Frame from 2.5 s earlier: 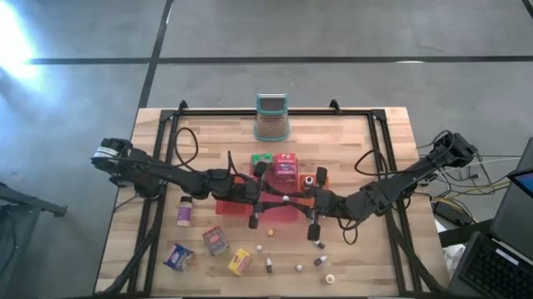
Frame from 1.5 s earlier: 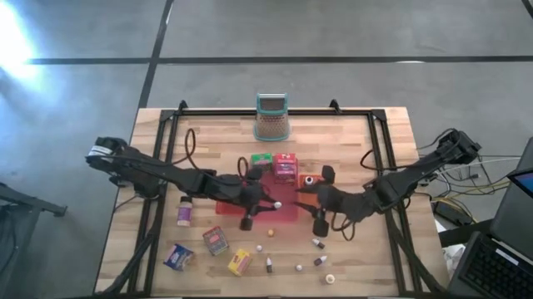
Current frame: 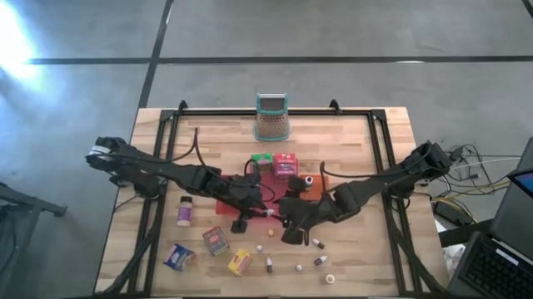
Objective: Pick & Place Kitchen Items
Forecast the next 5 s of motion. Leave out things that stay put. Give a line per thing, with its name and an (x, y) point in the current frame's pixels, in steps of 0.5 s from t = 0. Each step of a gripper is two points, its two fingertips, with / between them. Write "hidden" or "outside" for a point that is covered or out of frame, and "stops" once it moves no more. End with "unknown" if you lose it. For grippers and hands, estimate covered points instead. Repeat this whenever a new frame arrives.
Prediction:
small dropper bottle with white cap: (268, 213) (268, 212) (269, 211) (271, 208) (281, 203) hidden hidden hidden hidden hidden hidden
robot's left gripper: (267, 210)/(266, 215) (268, 209)/(267, 215) (269, 209)/(267, 215) (270, 205)/(267, 215) (261, 188)/(260, 201) (257, 185)/(257, 198) stops
robot's right gripper: (272, 215)/(273, 204) (271, 212)/(272, 206) (271, 210)/(271, 207) (271, 208)/(271, 205) (303, 198)/(303, 195) (322, 185)/(323, 183) (322, 184)/(323, 182) (318, 186)/(319, 184) (315, 187)/(316, 185) (314, 186)/(316, 182) (315, 187)/(319, 181)

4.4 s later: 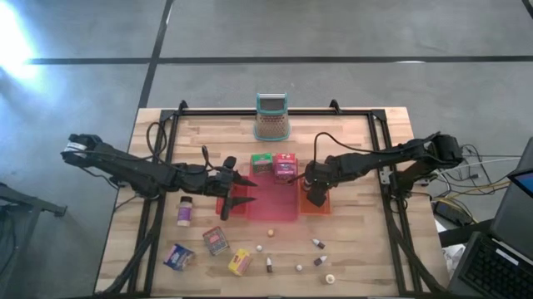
robot's right gripper: (314, 185)/(315, 183) (315, 187)/(318, 181) (312, 186)/(314, 180) (307, 196)/(307, 194) (299, 233)/(298, 229) (299, 256)/(298, 247) (302, 272)/(302, 262) (302, 271)/(302, 262) (299, 268)/(299, 259) (301, 272)/(300, 262) (300, 272)/(300, 264)

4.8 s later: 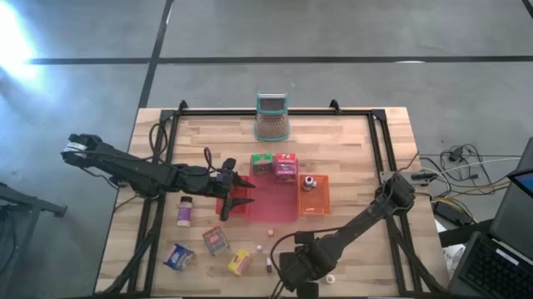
robot's right gripper: (301, 272)/(301, 263) (302, 271)/(301, 263) (300, 275)/(299, 265) (299, 272)/(298, 267) (299, 271)/(299, 267) (301, 266)/(300, 262) (311, 222)/(311, 219) (319, 194)/(320, 191) (320, 188)/(320, 185) stops

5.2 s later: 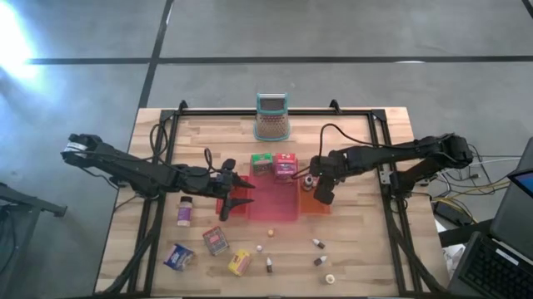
robot's left gripper: (255, 187)/(254, 199) (255, 187)/(254, 199) (255, 187)/(254, 199) (255, 187)/(254, 199) (255, 187)/(254, 199) (255, 187)/(254, 199) (255, 187)/(254, 199) (255, 187)/(254, 199) (255, 187)/(254, 199) (248, 188)/(247, 200) (234, 201)/(233, 215)
robot's right gripper: (319, 184)/(320, 181) (320, 187)/(321, 185) (318, 185)/(320, 182) (317, 185)/(319, 180) (314, 184)/(317, 179) (316, 179)/(317, 176) (314, 185)/(315, 182) (317, 199)/(318, 198) (320, 205)/(320, 205) (324, 215)/(324, 214) (325, 213)/(325, 213)

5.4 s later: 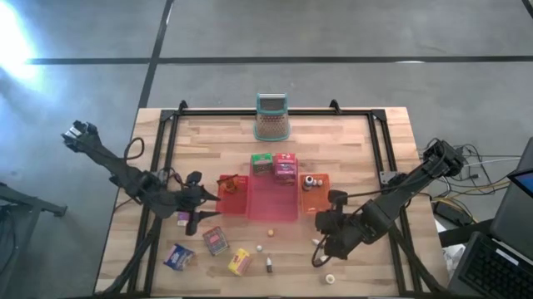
robot's right gripper: (319, 222)/(319, 222) (313, 232)/(313, 232) (309, 235)/(310, 231) (310, 246)/(313, 239) (310, 244)/(313, 238) (313, 242)/(315, 238) (315, 242)/(317, 237) (314, 240)/(317, 236) (314, 243)/(317, 238) (316, 245)/(318, 240) (317, 245)/(318, 242)

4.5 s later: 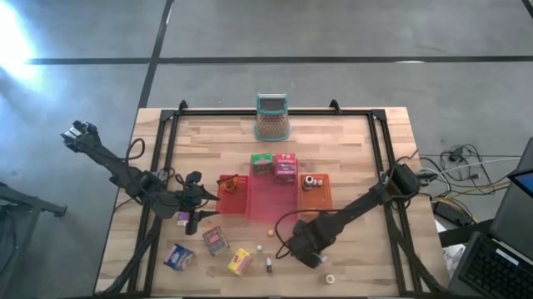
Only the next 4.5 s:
small dark bottle with white cap: hidden hidden hidden hidden (279, 244) (257, 248) (250, 234) (250, 230) (246, 221) (246, 218)
robot's left gripper: (220, 199)/(219, 212) (220, 199)/(219, 212) (220, 199)/(219, 212) (220, 199)/(219, 212) (220, 199)/(219, 212) (222, 198)/(222, 211) (238, 199)/(238, 213) (248, 215)/(246, 230) (252, 213)/(251, 228) (254, 210)/(252, 225)
robot's right gripper: (316, 245)/(318, 240) (317, 245)/(318, 242) (317, 245)/(318, 242) (305, 249)/(306, 245) (276, 246)/(276, 242) (254, 251)/(253, 246) (248, 237)/(247, 232) (248, 232)/(247, 227) (243, 221)/(243, 217) (243, 219)/(243, 214)

